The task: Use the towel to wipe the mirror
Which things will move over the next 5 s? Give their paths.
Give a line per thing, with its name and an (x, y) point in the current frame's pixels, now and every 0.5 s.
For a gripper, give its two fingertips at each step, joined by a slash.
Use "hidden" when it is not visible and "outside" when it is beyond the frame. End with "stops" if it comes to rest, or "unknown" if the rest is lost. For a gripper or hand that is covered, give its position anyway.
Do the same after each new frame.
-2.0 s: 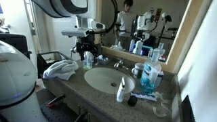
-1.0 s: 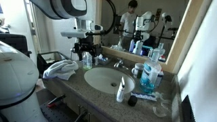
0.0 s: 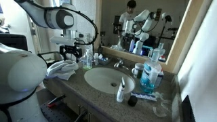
white towel: (61, 69) (61, 69) (61, 70) (61, 70) (60, 68) (59, 61) (63, 53) (66, 42) (81, 29) (96, 19) (106, 15)
gripper: (77, 62)/(66, 60) (70, 63)/(58, 62) (70, 68)/(60, 68) (70, 71)/(64, 71) (64, 69)/(64, 69) (62, 56)/(61, 56) (66, 48)/(65, 48) (69, 37)/(69, 37) (85, 22)/(84, 22) (100, 12)/(100, 12) (105, 7)/(105, 7)

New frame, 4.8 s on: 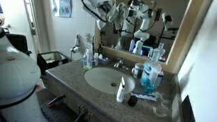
white towel: (103, 15) (109, 15) (115, 14) (109, 15) (103, 17) (104, 18) (111, 23) (108, 24) (106, 24) (110, 23) (111, 28)
gripper: (103, 8)/(103, 8) (110, 9)/(109, 8) (113, 8)/(112, 8) (109, 9)/(108, 9) (98, 16)/(98, 16) (103, 15)/(102, 15) (111, 21)/(111, 21) (107, 28)/(106, 28) (106, 22)/(106, 21) (111, 20)/(111, 19) (111, 28)/(111, 28)

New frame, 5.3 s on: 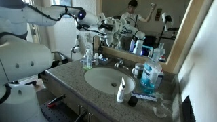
white towel: (109, 30) (110, 26) (111, 22) (113, 28) (109, 31) (108, 27) (109, 23) (113, 22) (115, 27) (114, 36) (110, 45)
gripper: (109, 29)/(109, 29) (108, 24)/(108, 24) (112, 20)/(111, 20) (114, 27)/(114, 27) (109, 29)/(109, 29) (109, 24)/(108, 24) (110, 19)/(110, 19) (115, 15)/(115, 15) (120, 21)/(120, 21) (119, 33)/(118, 33) (114, 43)/(113, 42)

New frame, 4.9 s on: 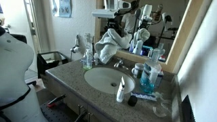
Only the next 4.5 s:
white towel: (111, 45) (104, 50) (91, 55) (78, 62) (68, 64) (64, 67) (64, 68) stops
gripper: (114, 41)/(114, 41) (107, 47)/(106, 47) (94, 52)/(94, 52) (81, 57)/(81, 57) (70, 59)/(70, 59) (66, 62)/(66, 62) (67, 64)/(63, 64) (71, 61)/(60, 61) (73, 54)/(61, 54) (75, 41)/(64, 40)

